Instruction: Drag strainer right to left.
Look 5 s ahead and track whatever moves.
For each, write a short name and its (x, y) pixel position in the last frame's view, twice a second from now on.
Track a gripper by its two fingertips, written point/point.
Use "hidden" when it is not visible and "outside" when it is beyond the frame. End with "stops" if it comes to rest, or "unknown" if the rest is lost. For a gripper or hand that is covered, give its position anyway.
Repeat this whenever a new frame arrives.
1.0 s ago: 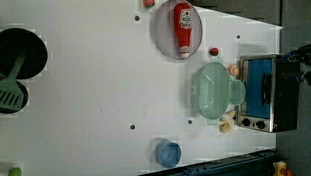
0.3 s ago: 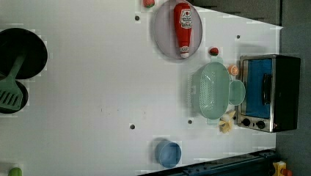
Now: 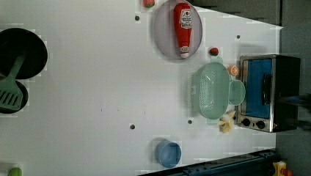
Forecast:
green oval strainer: (211, 90) (211, 90) (211, 90) (209, 90) (206, 90) (203, 90) (190, 93) (175, 99) (166, 98) (152, 100) (138, 101)
black robot gripper: (278, 100)/(287, 123) (220, 99)/(229, 119) (213, 82)/(216, 102) (206, 82)/(208, 103) (200, 83)/(200, 104) (193, 84)/(192, 105) (178, 86)/(178, 110) (161, 92)/(162, 116) (152, 88)/(152, 112) (136, 89)/(137, 114) (121, 90)/(121, 116)

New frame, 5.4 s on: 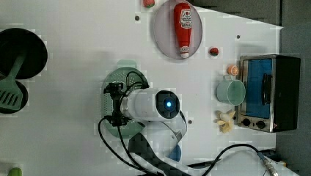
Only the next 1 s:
black robot gripper: (107, 91)/(107, 117) (142, 92)/(147, 119) (178, 92)/(187, 121)

